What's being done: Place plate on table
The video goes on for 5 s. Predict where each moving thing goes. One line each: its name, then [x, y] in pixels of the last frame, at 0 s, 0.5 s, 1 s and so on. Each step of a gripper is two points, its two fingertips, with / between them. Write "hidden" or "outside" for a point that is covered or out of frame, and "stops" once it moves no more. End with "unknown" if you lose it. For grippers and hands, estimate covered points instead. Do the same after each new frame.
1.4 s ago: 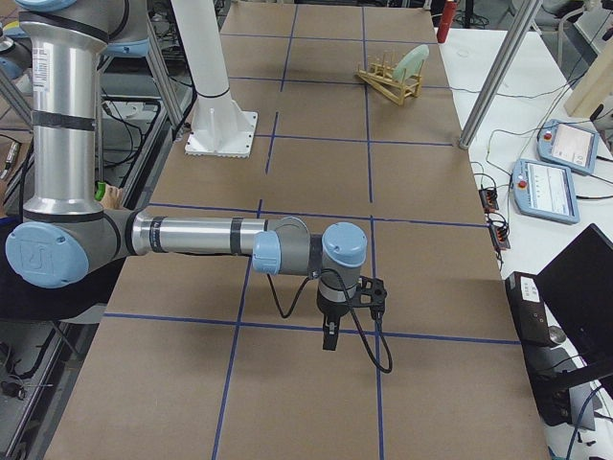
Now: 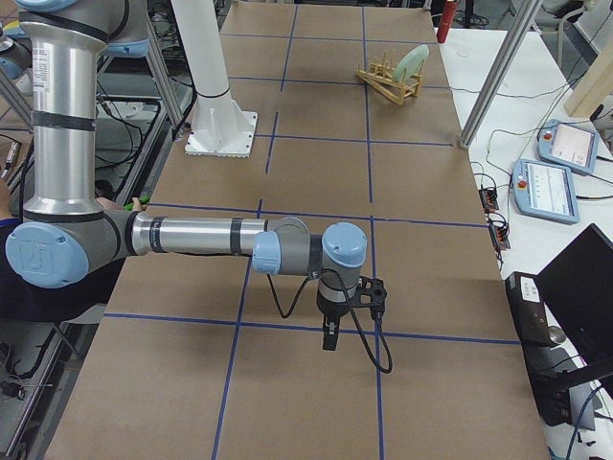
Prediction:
pale green plate: [411, 63] [411, 63] [411, 63] [411, 63] [411, 63] [410, 63] [409, 64] [408, 63] [410, 46] [413, 29] [393, 38]
right gripper: outside outside [402, 42]/[418, 35] [405, 45]/[418, 39] [409, 50]/[418, 46] [412, 53]/[418, 49] [413, 53]/[418, 50] [415, 51]/[418, 49] [417, 33]/[420, 31] [419, 14]/[422, 12] [396, 30]/[398, 28]

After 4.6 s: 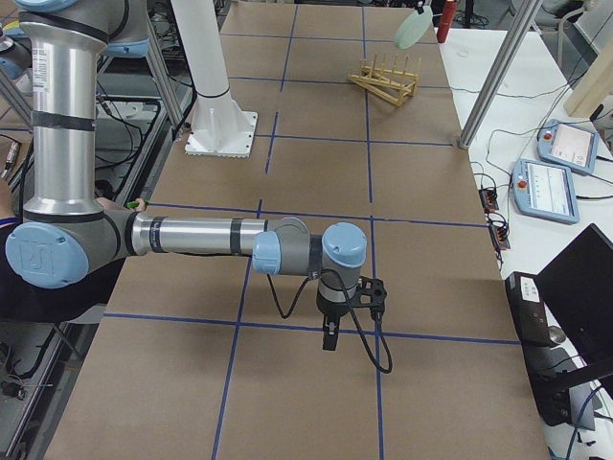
pale green plate: [413, 28] [390, 39] [368, 51] [354, 64] [349, 79] [343, 95] [340, 104] stops
right gripper: [420, 12]/[422, 11] [393, 32]/[395, 30] [367, 52]/[368, 49] [349, 71]/[350, 68] [339, 90]/[340, 86] [330, 103]/[336, 93] [326, 108]/[336, 92] outside outside outside outside

